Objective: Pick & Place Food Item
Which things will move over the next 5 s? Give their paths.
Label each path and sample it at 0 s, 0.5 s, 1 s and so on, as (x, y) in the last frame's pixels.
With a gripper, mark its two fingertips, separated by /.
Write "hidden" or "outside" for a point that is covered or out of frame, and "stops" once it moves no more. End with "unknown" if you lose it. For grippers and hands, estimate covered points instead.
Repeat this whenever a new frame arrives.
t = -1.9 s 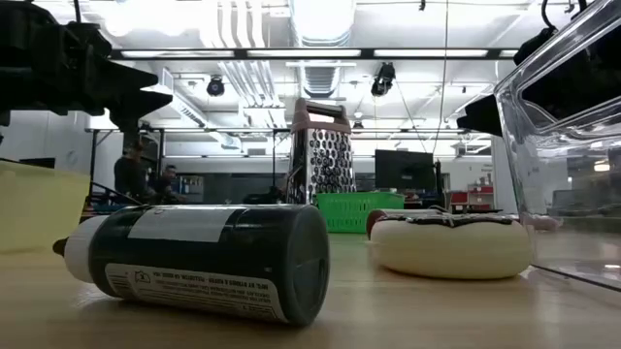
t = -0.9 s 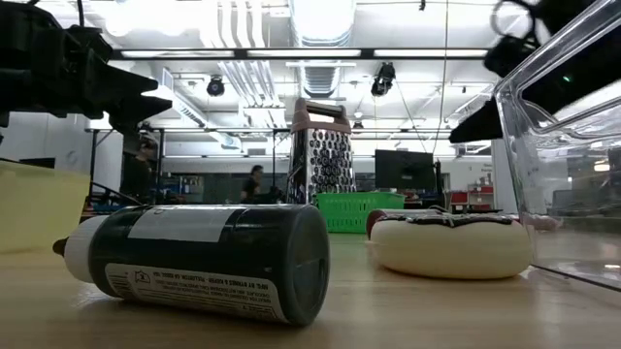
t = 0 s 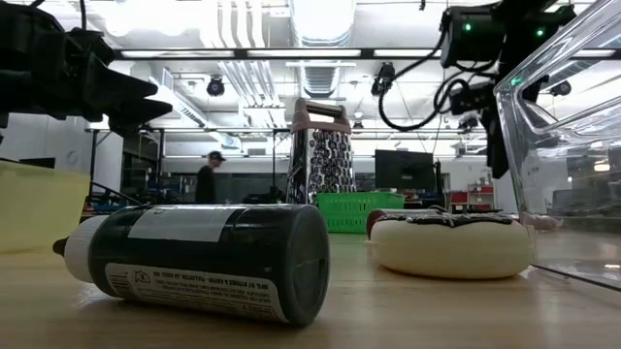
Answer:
red snack pouch: (499, 228) (499, 228) (499, 228) (499, 228) (499, 228) (499, 228) (484, 207) (482, 230) stops
green plastic basket: (360, 212) (360, 212) (360, 212) (365, 206) (374, 195) (376, 195) (376, 195) (376, 195) (376, 195) (370, 199) (357, 208)
robot's right gripper: (500, 178)/(495, 168) (515, 188)/(511, 182) (526, 212)/(522, 203) (540, 230)/(534, 220) (528, 223)/(525, 217) (521, 216)/(521, 216) (505, 189)/(505, 189) (473, 159)/(473, 159) (458, 179)/(458, 179) (389, 187)/(389, 187) (362, 178)/(362, 178)

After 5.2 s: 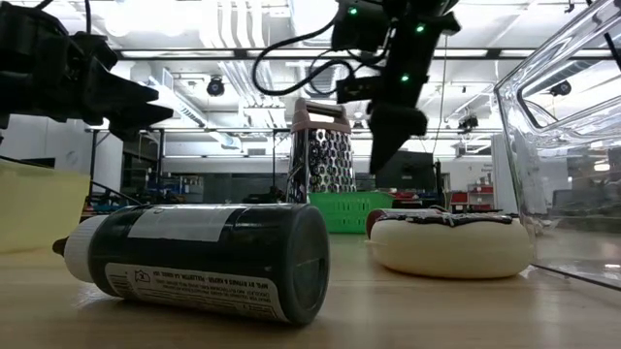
red snack pouch: (482, 230) (482, 230) (482, 230) (482, 230) (482, 230) (482, 230) (468, 214) (458, 174) (421, 129) (430, 98) (487, 67)
robot's right gripper: (377, 172)/(377, 172) (466, 184)/(466, 184) (472, 190)/(470, 190) (472, 198)/(470, 196) (489, 233)/(483, 225) (487, 235)/(485, 229) (480, 210)/(480, 210) (467, 171)/(467, 171) (429, 126)/(429, 126) (435, 98)/(435, 98) (492, 50)/(492, 50)

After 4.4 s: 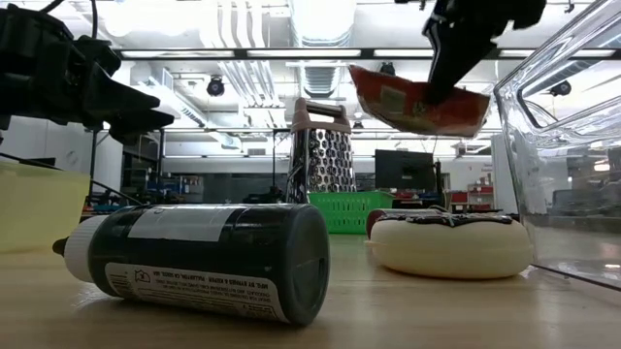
red snack pouch: (418, 105) (475, 73) (537, 46) (585, 26) (600, 25) (610, 52) hidden hidden hidden hidden hidden
robot's right gripper: (431, 102)/(431, 102) (475, 58)/(475, 58) (570, 26)/(569, 26) outside outside outside outside outside outside outside outside

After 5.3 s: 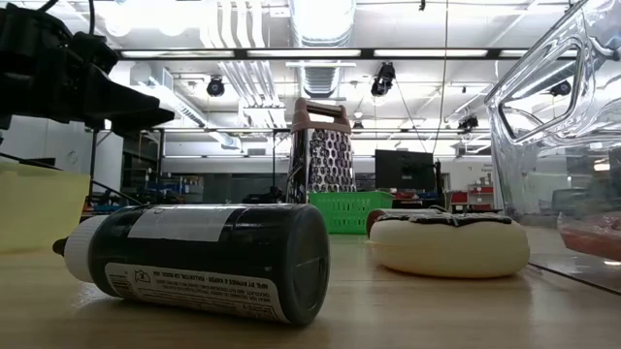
robot's left gripper: (173, 115)/(158, 103) (163, 72)/(133, 48) (161, 91)/(127, 72) (186, 61)/(162, 48) (193, 83)/(165, 73) (184, 140)/(149, 129) (166, 181)/(117, 169) (133, 225)/(68, 217) (146, 232)/(84, 228) (153, 229)/(100, 225) (127, 222)/(121, 221)
robot's right gripper: outside/(616, 52) outside (393, 3)/outside (389, 80)/(394, 59) (340, 42)/(339, 44) (393, 24)/(390, 32) (396, 45)/(392, 49) stops

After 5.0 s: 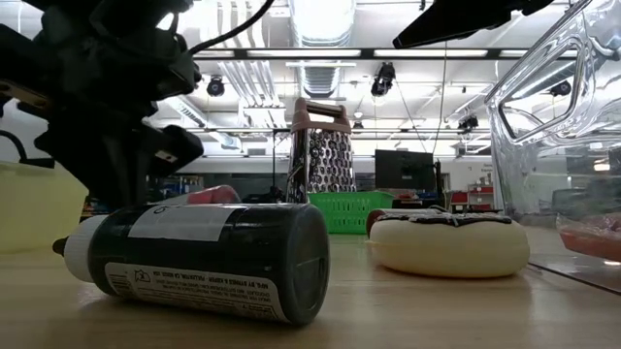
red and white food package: (175, 213) (141, 236) hidden hidden hidden hidden hidden hidden (134, 153) (80, 120) (42, 121)
robot's left gripper: (127, 222)/(121, 221) (115, 215)/(115, 215) (139, 215)/(112, 213) (189, 197)/(147, 191) (199, 201)/(176, 186) (219, 215)/(205, 213) (210, 248)/(192, 254) (163, 223)/(149, 226) (131, 161)/(114, 162) (67, 136)/(41, 134) (28, 127)/outside
robot's right gripper: (399, 45)/(394, 48) (399, 45)/(394, 48) (399, 45)/(394, 48) (399, 45)/(394, 49) (399, 45)/(394, 49) (399, 46)/(394, 49) (401, 50)/(396, 52) (401, 50)/(396, 53) (401, 49)/(396, 52) (348, 41)/(346, 50) (337, 53)/(336, 59)

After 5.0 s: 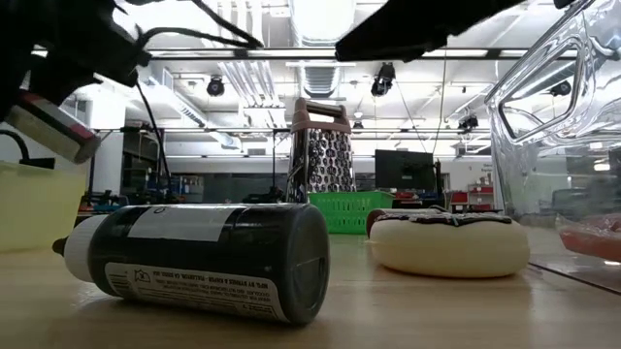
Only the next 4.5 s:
robot's left gripper: (28, 127)/outside outside outside outside outside outside outside outside outside outside
robot's right gripper: (337, 53)/(336, 59) (343, 56)/(342, 61) (343, 56)/(342, 61) (343, 55)/(342, 60) (344, 46)/(343, 52) (346, 37)/(344, 45) stops

